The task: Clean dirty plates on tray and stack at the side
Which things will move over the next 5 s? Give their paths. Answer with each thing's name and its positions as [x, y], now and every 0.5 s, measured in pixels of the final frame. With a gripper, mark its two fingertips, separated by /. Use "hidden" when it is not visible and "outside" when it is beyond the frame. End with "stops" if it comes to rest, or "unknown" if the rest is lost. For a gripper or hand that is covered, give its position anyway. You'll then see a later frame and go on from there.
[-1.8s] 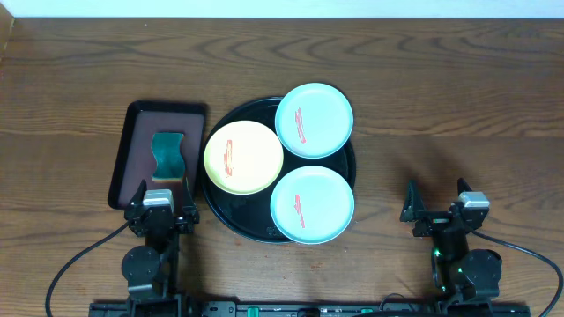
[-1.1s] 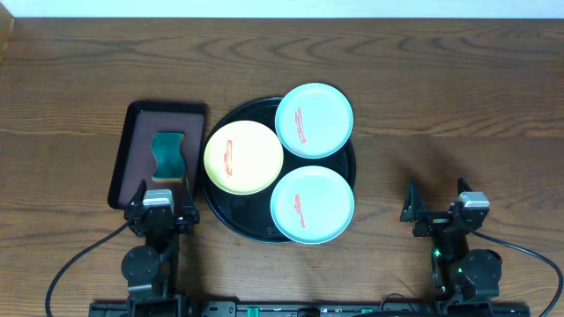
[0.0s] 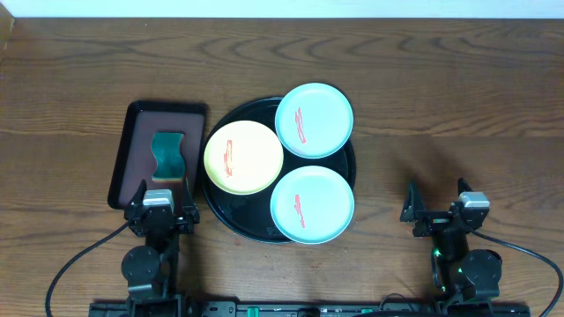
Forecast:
robot's left gripper: [147, 182]/[185, 180] [147, 182]/[185, 180] [151, 185]/[186, 181] [148, 173]/[184, 167] [150, 162]/[186, 155] [154, 146]/[190, 138] [154, 148]/[189, 140] [126, 155]/[162, 141] [124, 156]/[159, 142] [123, 156]/[159, 142] [125, 157]/[157, 146]
robot's right gripper: [411, 180]/[457, 179] [411, 179]/[458, 178] [409, 178]/[455, 174] [407, 168]/[455, 162] [389, 133]/[433, 122] [371, 116]/[410, 103] [349, 119]/[384, 111] [292, 128]/[329, 126] [272, 159]/[288, 157] [276, 159]/[285, 158] [279, 158]/[279, 158]

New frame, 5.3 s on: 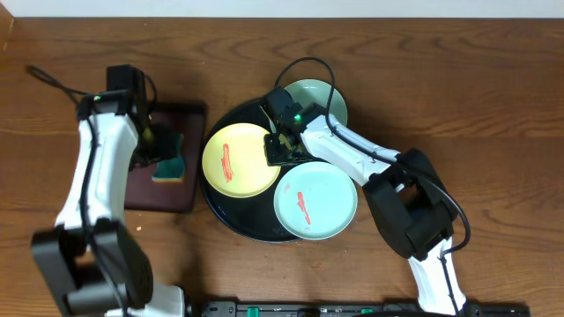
green and yellow sponge: [168, 157] [168, 157] [168, 157] [168, 155] [170, 146] [198, 150] [226, 153] [231, 155] [232, 162] [231, 163] [234, 159]
robot's left gripper: [136, 163]/[167, 155] [151, 157]/[177, 153] [164, 160]/[176, 159] [168, 162]/[170, 161] [160, 149]/[162, 148] [169, 147]/[172, 146] [226, 155]/[228, 155] [229, 157]/[231, 157] [239, 165]/[241, 165] [230, 164]/[232, 163] [241, 170]/[243, 170]

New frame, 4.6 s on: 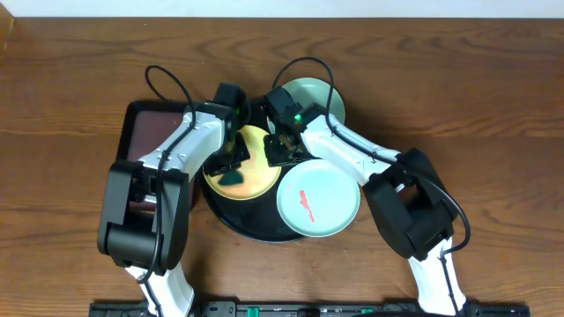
green and yellow sponge: [231, 164] [235, 158] [240, 157] [243, 163] [243, 161] [244, 168] [248, 164] [248, 154] [228, 144] [208, 135] [184, 135]
robot's left gripper: [225, 170]/[227, 170] [242, 168]/[244, 168] [233, 159]/[235, 158] [250, 163]/[252, 163] [234, 166]/[236, 166] [243, 171]/[245, 170] [257, 175]/[259, 174] [235, 161]/[237, 160] [241, 172]/[243, 172] [230, 151]/[232, 150] [161, 133]/[164, 132]

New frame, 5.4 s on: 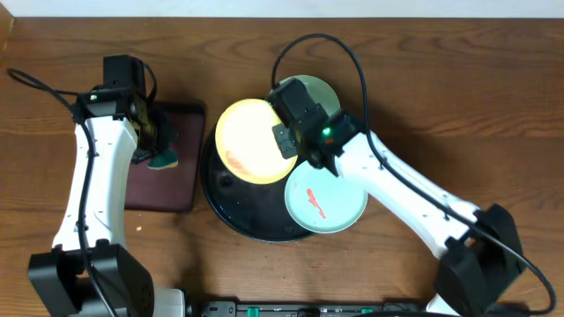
yellow plate: [257, 141] [247, 130] [250, 119] [258, 145] [324, 131] [389, 115] [397, 132] [404, 146] stops
light blue plate: [326, 194] [326, 194] [326, 194] [326, 194] [326, 194] [326, 194] [326, 194] [326, 194] [326, 194] [325, 194] [304, 190]
robot's right gripper: [294, 129]/[294, 129] [279, 123]/[279, 123] [277, 117]/[277, 117] [289, 129]/[289, 129] [340, 109]/[340, 109] [435, 129]/[435, 129] [438, 150]/[443, 152] [409, 146]/[428, 150] [361, 179]/[377, 177] [359, 186]/[365, 186] [344, 177]/[344, 177]

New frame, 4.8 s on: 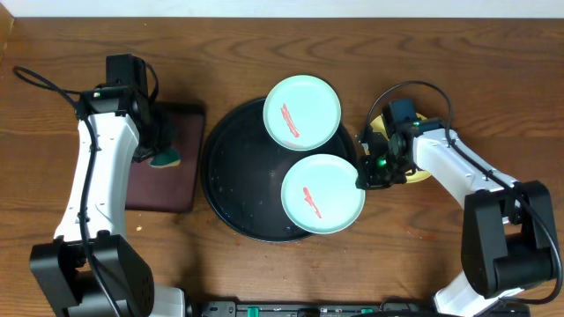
light blue plate: [323, 194] [277, 185] [265, 191] [265, 192] [260, 187] stops
green and yellow sponge: [164, 145] [164, 145] [166, 146] [193, 145] [194, 145] [231, 164] [243, 173] [257, 184] [251, 183] [258, 177] [260, 187]
robot's left gripper: [157, 144]/[160, 143] [157, 144]/[160, 143] [159, 146]/[162, 145] [191, 144]/[193, 143] [192, 144]/[194, 143] [229, 163]/[231, 162] [245, 175]/[247, 174] [257, 187]/[259, 186] [258, 183]/[260, 183] [247, 179]/[249, 179] [265, 189]/[267, 189]
robot's right gripper: [358, 185]/[358, 185] [315, 180]/[315, 180] [298, 178]/[309, 178] [299, 177]/[305, 176] [296, 175]/[296, 175] stops

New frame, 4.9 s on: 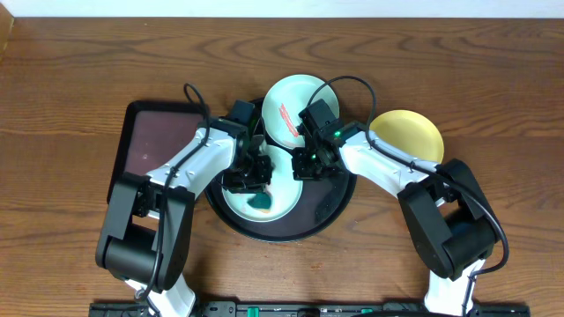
light blue plate: [262, 183] [261, 181] [261, 178] [260, 178] [260, 178] [261, 179] [261, 179] [261, 179] [266, 171] [282, 152] [307, 134]
green and yellow sponge: [259, 188] [262, 182] [265, 177] [259, 171] [257, 176] [256, 178] [250, 175] [225, 163] [194, 148] [188, 145] [188, 145]
robot's left gripper: [262, 190]/[264, 189] [248, 174]/[250, 173] [260, 180]/[263, 179] [256, 169]/[258, 168] [251, 183]/[253, 183] [235, 179]/[237, 179] [266, 189]/[268, 189] [220, 172]/[223, 171] [181, 141]/[183, 140] stops
robot's right gripper: [299, 174]/[299, 174] [298, 173]/[298, 173] [298, 173]/[298, 173] [298, 173]/[298, 173] [298, 173]/[298, 173] [298, 173]/[298, 173] [299, 173]/[299, 173] [298, 173]/[298, 173] [302, 168]/[302, 168] [316, 146]/[316, 146] [328, 133]/[328, 133]

